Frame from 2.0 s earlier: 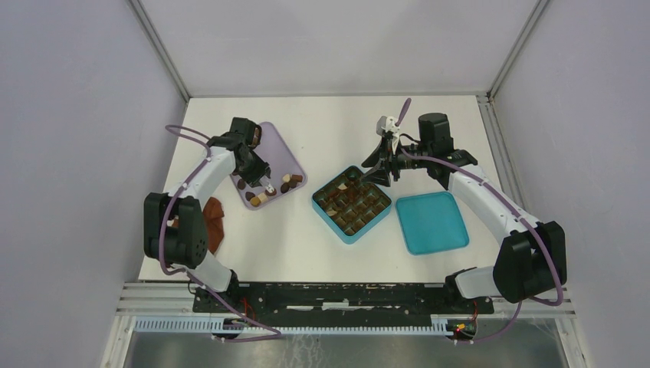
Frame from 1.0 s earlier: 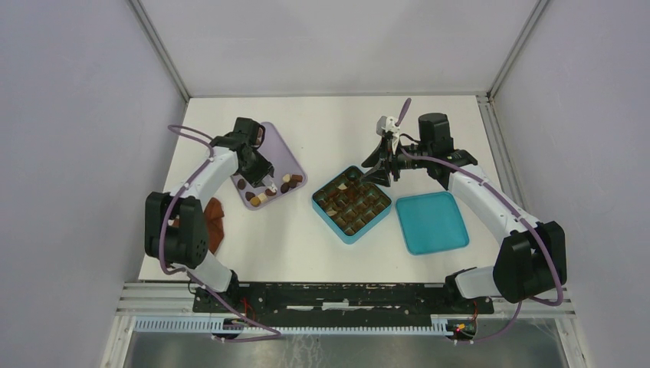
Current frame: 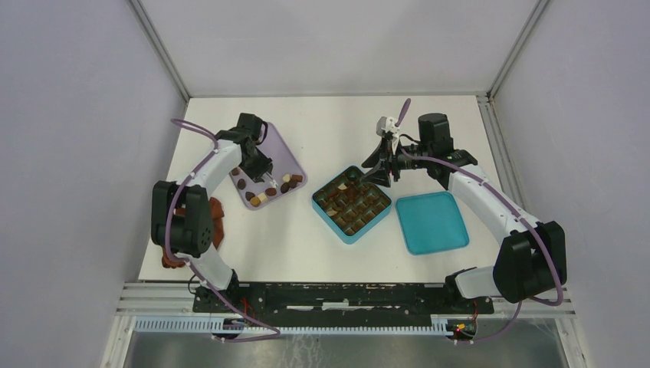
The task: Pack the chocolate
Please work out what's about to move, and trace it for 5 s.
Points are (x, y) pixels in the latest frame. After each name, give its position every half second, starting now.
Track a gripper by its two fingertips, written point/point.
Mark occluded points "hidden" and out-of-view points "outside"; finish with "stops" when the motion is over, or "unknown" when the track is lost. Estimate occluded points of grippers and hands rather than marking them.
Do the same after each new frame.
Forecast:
metal tongs with white handle: (263, 170) (258, 184) (264, 189) (266, 197) (269, 199) (273, 198) (278, 197) (281, 194) (297, 197) (312, 202) (320, 204)
teal chocolate box with compartments: (351, 203) (351, 203) (351, 203) (351, 203) (351, 203) (351, 203) (351, 208) (353, 198) (353, 188) (354, 194) (351, 202)
brown chocolate piece: hidden hidden (272, 152) (277, 159) (282, 158) (288, 153) (294, 150) (298, 146) (321, 150) (338, 161) (344, 168)
robot's left gripper: (263, 179)/(268, 174) (261, 191)/(267, 187) (270, 199)/(275, 196) (272, 208)/(277, 206) (275, 209)/(280, 207) (278, 208)/(283, 207) (284, 208)/(289, 207) (287, 206)/(291, 205) (297, 203)/(301, 204) (319, 217)/(324, 218) (321, 211)/(327, 212)
robot's right gripper: (360, 179)/(362, 165) (360, 179)/(362, 165) (365, 180)/(370, 163) (368, 185)/(374, 172) (372, 185)/(379, 173) (375, 192)/(380, 183) (374, 187)/(374, 187) (370, 175)/(370, 175) (372, 158)/(372, 158) (371, 167)/(371, 167) (367, 179)/(367, 179)

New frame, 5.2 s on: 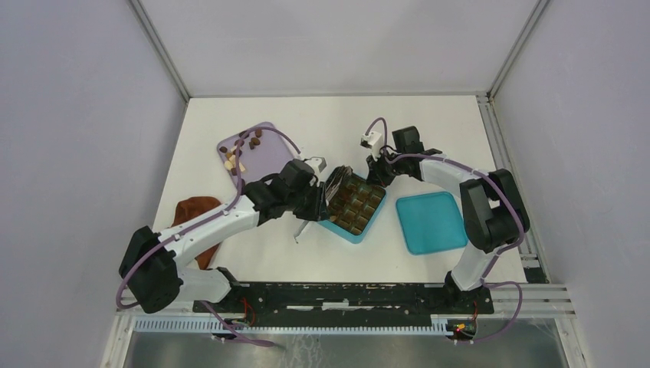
metal tongs with white handle: (322, 204) (325, 208) (326, 208) (327, 208) (327, 201) (275, 171) (244, 172) (244, 164) stops
brown chocolate piece: (345, 171) (344, 183) (343, 187) stops
robot's left gripper: (323, 215)/(329, 216) (326, 218)/(333, 219) (325, 218)/(332, 220) (326, 218)/(334, 220) (324, 210)/(332, 212) (269, 177)/(278, 175) (247, 186)/(255, 183) (248, 174)/(256, 171) (246, 175)/(254, 173) stops
robot's right gripper: (367, 182)/(367, 182) (365, 185)/(370, 178) (366, 182)/(374, 172) (368, 177)/(377, 165) (373, 168)/(381, 155) (373, 170)/(379, 152) (372, 181)/(377, 164) (371, 183)/(376, 167) stops

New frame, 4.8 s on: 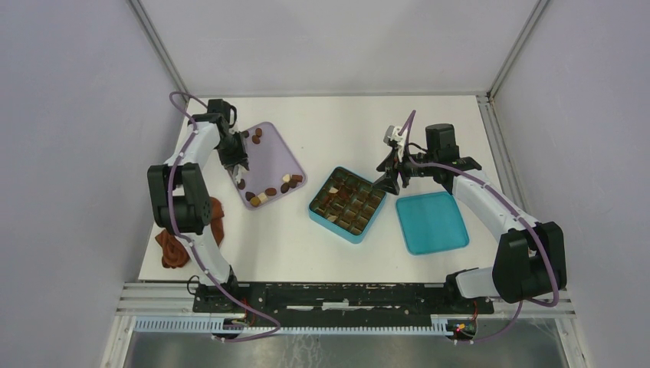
metal tongs with white handle: (241, 161) (246, 169) (258, 191) (262, 198) (266, 198) (287, 204) (309, 198) (316, 208) (316, 206) (315, 201) (316, 207)
teal chocolate box with compartments: (347, 204) (347, 204) (347, 204) (347, 204) (347, 204) (355, 200) (359, 169) (358, 186) (364, 174) (371, 158) (365, 179)
brown chocolate piece: (343, 190) (343, 190) (343, 190) (343, 190) (343, 190) (351, 187) (356, 155) (354, 172) (362, 160) (369, 144) (363, 166)
brown chocolate piece: (246, 141) (254, 144) (274, 153) (282, 150) (287, 148) (315, 156) (343, 151) (349, 168) (352, 164) (354, 155) (353, 164)
robot's left gripper: (242, 171)/(248, 169) (249, 180)/(255, 178) (266, 201)/(270, 199) (271, 208)/(275, 207) (275, 209)/(278, 208) (295, 216)/(298, 216) (314, 211)/(317, 212) (319, 222)/(325, 224) (318, 222)/(323, 224) (317, 210)/(323, 212) (318, 217)/(323, 219)
robot's right gripper: (372, 185)/(377, 169) (372, 186)/(376, 170) (368, 193)/(372, 172) (365, 184)/(370, 167) (365, 183)/(367, 175) (371, 175)/(371, 175) (379, 143)/(379, 143) (375, 159)/(375, 159) (381, 161)/(381, 161) (396, 127)/(396, 127) (387, 155)/(387, 155)

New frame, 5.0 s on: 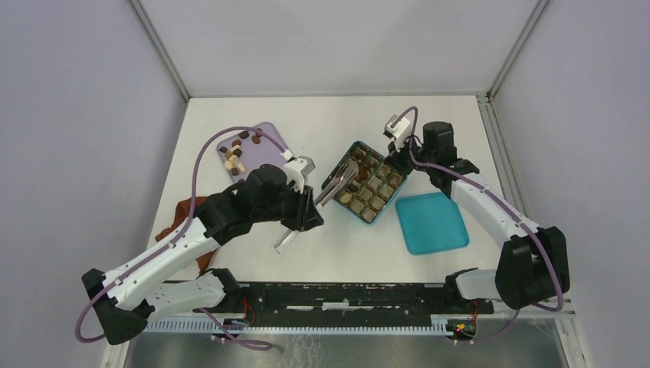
metal tongs with white handle: (316, 207) (315, 220) (315, 228) (316, 234) (316, 234) (301, 214) (283, 189) (262, 180) (254, 168) (247, 157) (248, 157)
teal chocolate box with compartments: (365, 182) (353, 199) stops
brown chocolate piece: (363, 169) (350, 187) (349, 192) stops
brown chocolate piece: (352, 166) (349, 186) (348, 198) (347, 207) stops
robot's left gripper: (317, 218)/(323, 220) (314, 232)/(320, 234) (313, 240)/(319, 243) (314, 245)/(320, 248) (314, 244)/(320, 247) (314, 244)/(321, 248) (298, 207)/(305, 208) (260, 195)/(267, 195) (249, 170)/(255, 168) stops
robot's right gripper: (386, 158)/(386, 158) (374, 178)/(374, 178) (373, 183)/(373, 183) (370, 185)/(374, 181) (368, 186)/(375, 179) (368, 185)/(376, 177) (376, 176)/(385, 164) (377, 167)/(384, 150) (376, 181)/(382, 165) stops

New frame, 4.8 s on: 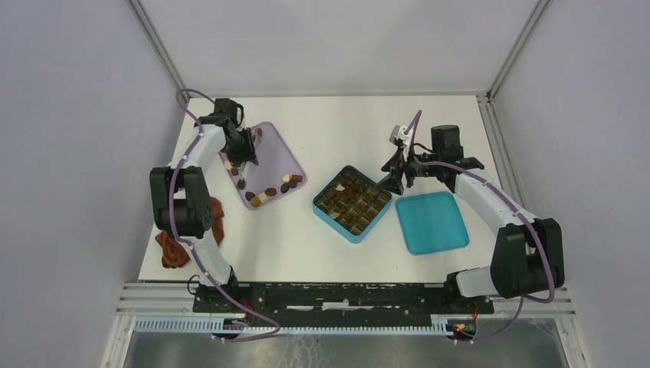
metal tongs with white handle: (248, 157) (249, 159) (248, 157) (247, 167) (252, 182) (278, 199) (305, 217) (325, 230) stops
brown chocolate piece: (256, 139) (254, 138) (253, 136) (254, 144) (263, 154) (302, 165) (338, 182) (358, 201) stops
robot's left gripper: (249, 166)/(257, 164) (250, 168)/(258, 166) (250, 166)/(257, 164) (249, 179)/(256, 177) (254, 192)/(261, 190) (277, 203)/(284, 203) (307, 231)/(314, 233) (324, 240)/(331, 243) stops

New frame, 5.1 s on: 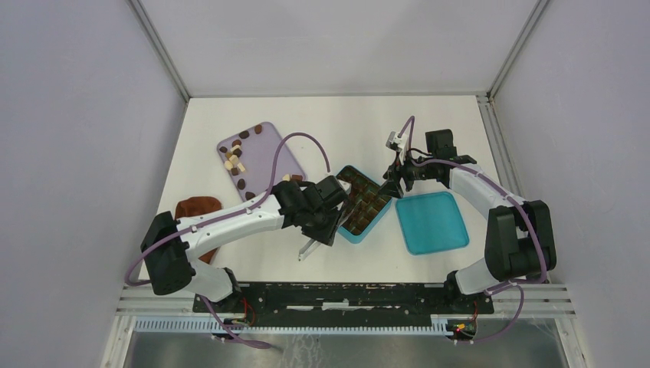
metal tongs with white handle: (329, 230) (331, 223) (303, 205) (274, 188) (246, 170) (241, 175) (238, 180) stops
robot's left gripper: (323, 239)/(331, 242) (326, 230)/(335, 234) (312, 204)/(322, 206) (278, 184)/(287, 183) (247, 180)/(257, 178) (232, 191)/(242, 187) (238, 195)/(247, 192) (238, 198)/(247, 194) (240, 200)/(248, 197) (241, 199)/(248, 196) (243, 194)/(249, 192)

